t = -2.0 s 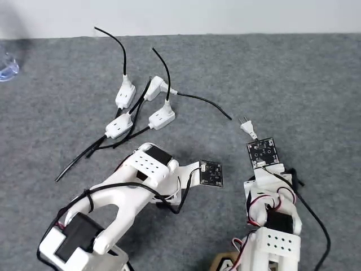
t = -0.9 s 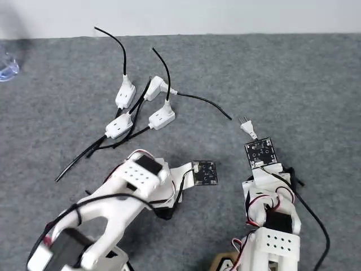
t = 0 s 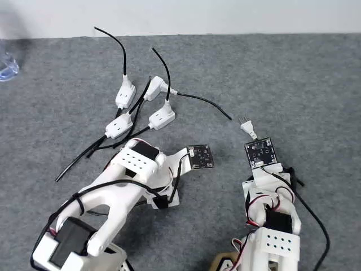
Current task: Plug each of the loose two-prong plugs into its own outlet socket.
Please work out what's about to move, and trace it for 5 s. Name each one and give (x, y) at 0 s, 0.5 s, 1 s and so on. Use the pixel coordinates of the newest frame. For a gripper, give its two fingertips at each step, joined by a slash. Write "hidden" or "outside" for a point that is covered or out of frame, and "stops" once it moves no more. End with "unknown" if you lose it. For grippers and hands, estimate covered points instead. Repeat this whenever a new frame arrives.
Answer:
white outlet socket with black cord: (162, 200) (163, 199) (163, 200) (163, 200) (163, 201) (162, 204) (162, 206) (160, 202) (159, 193) (159, 189) (159, 189)
left gripper: (158, 190)/(162, 209) (159, 194)/(165, 215) (159, 196)/(166, 219) (159, 197)/(167, 220) (159, 198)/(166, 220) (157, 199)/(163, 221) (156, 199)/(160, 222) (154, 194)/(158, 215) (151, 184)/(156, 203) (132, 173)/(146, 182) (102, 174)/(123, 174)
right gripper: (261, 175)/(292, 168) (261, 175)/(291, 168) (261, 175)/(291, 168) (261, 175)/(291, 168) (261, 175)/(291, 168) (261, 175)/(291, 168) (261, 175)/(291, 168) (261, 175)/(291, 168) (261, 175)/(291, 168) (262, 175)/(293, 168) (266, 165)/(294, 153)

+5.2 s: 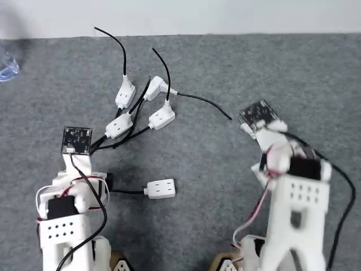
white two-prong plug with black cord: (249, 129) (249, 129) (249, 129) (249, 129) (249, 129) (249, 129) (246, 131) (226, 144) (203, 165) (209, 175) (219, 179)
left gripper: (90, 178)/(111, 176) (91, 179)/(111, 177) (92, 180)/(112, 177) (95, 180)/(115, 178) (96, 180)/(116, 179) (96, 180)/(116, 179) (97, 180)/(116, 179) (97, 176)/(117, 174) (106, 164)/(129, 164) (118, 156)/(146, 160) (115, 161)/(143, 165)
right gripper: (267, 159)/(294, 143) (252, 143)/(276, 127) (241, 131)/(262, 116) (245, 134)/(264, 119) (246, 135)/(263, 121) (245, 134)/(258, 123) (242, 136)/(251, 128) (225, 148)/(231, 140) (205, 170)/(208, 160) (212, 180)/(214, 171) (221, 184)/(222, 175)

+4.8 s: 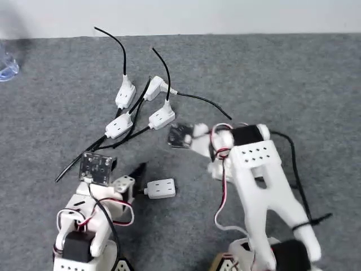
white two-prong plug with black cord: (220, 175) (218, 186) (217, 185) (215, 185) (215, 185) (213, 182) (208, 172) (187, 171) (183, 172) hidden hidden
left gripper: (116, 158)/(146, 163) (112, 164)/(138, 169) (113, 165)/(138, 170) (113, 165)/(138, 171) (113, 165)/(138, 171) (118, 163)/(144, 169) (144, 152)/(171, 161) (145, 153)/(172, 162) (145, 153)/(171, 162) (139, 152)/(167, 160) (136, 151)/(163, 158)
right gripper: (221, 180)/(222, 171) (221, 191)/(222, 181) (219, 190)/(220, 181) (217, 190)/(218, 180) (216, 190)/(217, 181) (214, 187)/(216, 178) (209, 177)/(212, 168) (188, 177)/(192, 167) (184, 177)/(188, 168) (183, 180)/(187, 171) (181, 182)/(185, 172)

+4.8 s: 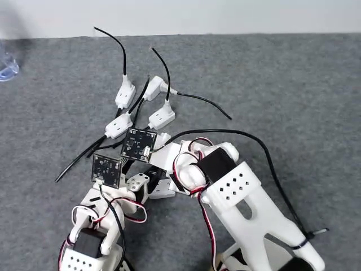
white two-prong plug with black cord: hidden hidden (175, 171) (192, 179) (207, 187) (214, 193) (213, 194) (212, 195) (210, 192) (204, 179) hidden
left gripper: (136, 151)/(164, 158) (135, 151)/(163, 158) (135, 151)/(163, 158) (136, 151)/(164, 157) (136, 151)/(164, 157) (136, 151)/(164, 158) (135, 151)/(163, 157) (133, 151)/(161, 157) (128, 150)/(156, 155) (140, 152)/(172, 160) (146, 154)/(181, 165)
right gripper: (183, 182)/(186, 173) (180, 181)/(183, 171) (183, 179)/(186, 169) (205, 184)/(208, 173) (218, 192)/(220, 179) (218, 199)/(220, 185) (216, 199)/(217, 187) (214, 200)/(215, 189) (212, 197)/(212, 187) (204, 184)/(207, 175) (195, 182)/(199, 172)

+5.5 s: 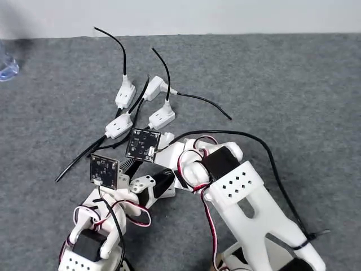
left gripper: (143, 155)/(178, 167) (142, 154)/(176, 166) (131, 149)/(160, 159) (80, 173)/(106, 172) (65, 190)/(85, 186) (64, 193)/(82, 189) stops
right gripper: (188, 180)/(191, 171) (193, 187)/(197, 177) (192, 186)/(196, 176) (177, 180)/(178, 170) (170, 184)/(169, 174) (170, 187)/(169, 178) (171, 189)/(170, 180) (170, 190)/(169, 180) (170, 190)/(169, 180) (165, 185)/(164, 172) (161, 180)/(160, 165)

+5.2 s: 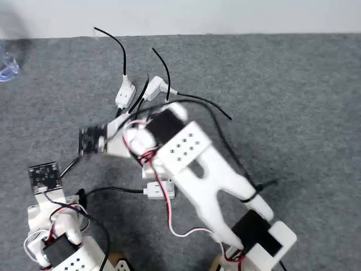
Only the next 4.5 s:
white outlet socket with black cord: (158, 190) (158, 190) (158, 190) (158, 190) (158, 190) hidden hidden hidden hidden (163, 171)
white two-prong plug with black cord: (170, 185) (170, 185) (170, 185) (170, 185) (170, 185) (168, 184) (169, 174) (171, 169) (173, 166) (175, 162)
left gripper: (64, 193)/(83, 189) (98, 170)/(116, 170) (133, 164)/(146, 181) (144, 171)/(154, 194) (156, 179)/(161, 207) (154, 183)/(155, 213) (154, 173)/(154, 196) (155, 168)/(156, 190) (155, 166)/(158, 188) (155, 163)/(160, 185)
right gripper: (159, 178)/(158, 161) (240, 96)/(271, 81) (283, 139)/(314, 133) (277, 153)/(309, 147) (271, 166)/(303, 161) (269, 170)/(301, 167) (269, 171)/(301, 167) (269, 174)/(304, 170) (268, 177)/(308, 173) (268, 181)/(311, 176)

